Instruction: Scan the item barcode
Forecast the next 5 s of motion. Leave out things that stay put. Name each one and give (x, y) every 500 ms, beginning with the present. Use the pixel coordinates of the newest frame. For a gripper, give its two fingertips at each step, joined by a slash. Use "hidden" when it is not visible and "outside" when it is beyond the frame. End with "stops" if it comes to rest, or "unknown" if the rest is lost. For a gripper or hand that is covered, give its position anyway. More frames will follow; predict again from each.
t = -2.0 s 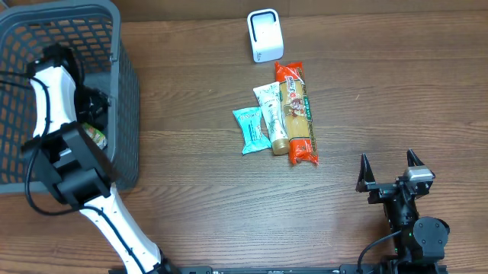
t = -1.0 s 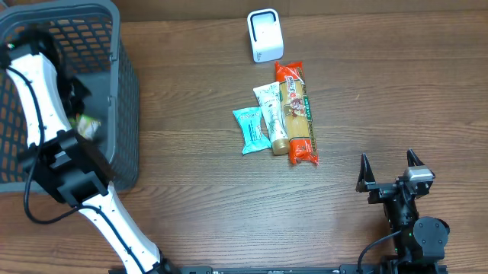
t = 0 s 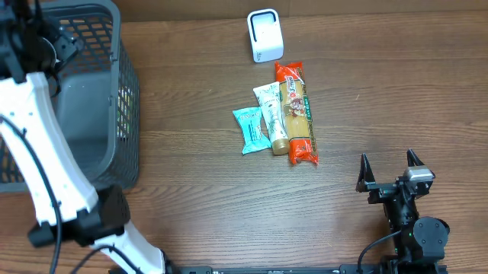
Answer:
grey plastic basket: (67, 96) (67, 96) (65, 86) (64, 84) (63, 82) (63, 84) (66, 97) stops
green snack pouch: (124, 111) (124, 111) (122, 100) (121, 98) (120, 95) (120, 95) (124, 110) (125, 111) (125, 112) (120, 111) (108, 107)
robot's left gripper: (34, 77)/(63, 47) (46, 111)/(74, 89) (89, 109)/(118, 95) (85, 120)/(111, 105) (93, 128)/(93, 128) (77, 148)/(77, 148) (80, 174)/(81, 173) (45, 131)/(73, 99) (88, 129)/(118, 112) (106, 131)/(136, 119) (118, 125)/(119, 125)

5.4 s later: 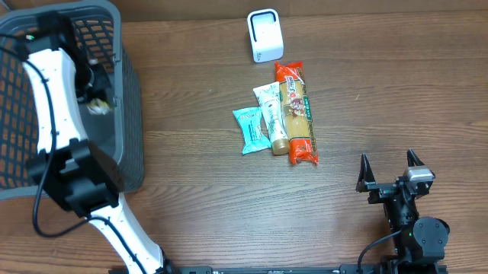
green snack pouch: (98, 104) (157, 62) (228, 76) (261, 126) stops
robot's left gripper: (96, 97)/(97, 96) (126, 49)/(127, 49) (238, 87)/(239, 87) (252, 134)/(272, 133) (213, 90)/(252, 81) (99, 72)/(143, 45) (122, 94)/(122, 93) (148, 120)/(148, 120) (130, 124)/(130, 124) (119, 125)/(119, 125) (130, 94)/(131, 94)

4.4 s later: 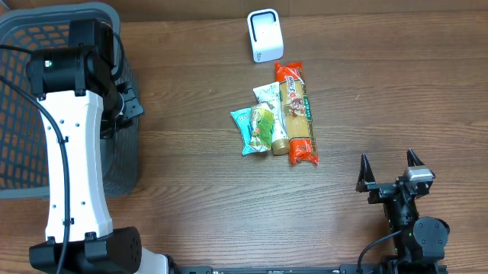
robot's left gripper: (121, 125)/(121, 125) (125, 103)/(125, 103) (126, 78)/(126, 78) (120, 79)/(121, 79) (123, 76)/(131, 73) (144, 107)/(181, 88) (190, 115)/(231, 107) (171, 112)/(219, 101) (115, 105)/(157, 78) (28, 154)/(53, 106) (61, 138)/(93, 99)

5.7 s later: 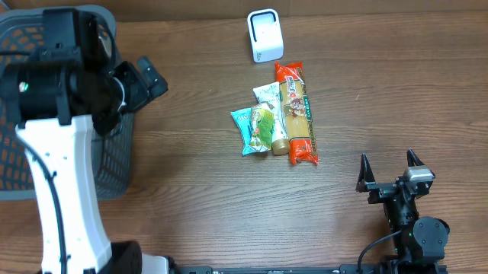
green snack pouch: (262, 127) (262, 127) (262, 127) (262, 127) (262, 127) (262, 127) (262, 127) (262, 127) (266, 126) (271, 121) (265, 120)
teal wipes packet: (250, 131) (250, 131) (250, 131) (250, 131) (250, 131) (250, 131) (250, 131) (250, 131) (246, 130) (239, 129) (239, 129)
white tube with gold cap: (273, 118) (273, 118) (273, 118) (273, 118) (273, 118) (273, 118) (273, 118) (273, 118) (276, 117) (282, 115) (286, 114)
orange spaghetti pack: (297, 113) (297, 113) (297, 113) (297, 113) (297, 113) (297, 113) (297, 113) (297, 113) (300, 112) (305, 110) (309, 108)
robot's left gripper: (124, 113)/(161, 84) (148, 110)/(184, 86) (142, 109)/(180, 87) stops
robot's right gripper: (364, 155)/(407, 151) (340, 170)/(378, 147) (339, 186)/(375, 148) (334, 161)/(341, 126) (281, 135)/(303, 135) (261, 113)/(285, 116) (249, 128)/(272, 129) (249, 128)/(269, 129) (261, 129)/(268, 129) (282, 122)/(285, 123) (269, 119)/(283, 120)

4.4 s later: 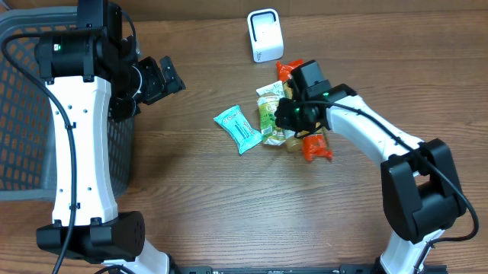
green snack pouch: (272, 121) (265, 120) (265, 120) (261, 122) (267, 118) (264, 118) (266, 134) (266, 134) (266, 134) (266, 134) (270, 123)
robot's right gripper: (280, 123)/(281, 123) (272, 122)/(284, 124) (267, 111)/(282, 110) (265, 125)/(266, 125) (278, 116)/(278, 116) (265, 133)/(272, 130) (251, 127)/(272, 120) (269, 126)/(288, 129) (265, 132)/(278, 136) (267, 133)/(279, 136) (275, 134)/(275, 134)

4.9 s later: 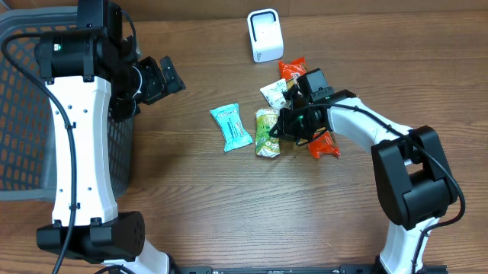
green snack pouch: (268, 133) (281, 84) (328, 63) (365, 79) (355, 107) stops
robot's right gripper: (274, 136)/(274, 136) (287, 88)/(287, 88) (334, 78)/(334, 78) (377, 93)/(377, 93) (353, 109)/(363, 109) (338, 100)/(360, 99) (339, 97)/(376, 103) (341, 103)/(376, 111) (344, 109)/(367, 114) (350, 109)/(362, 111) (354, 107)/(358, 108)

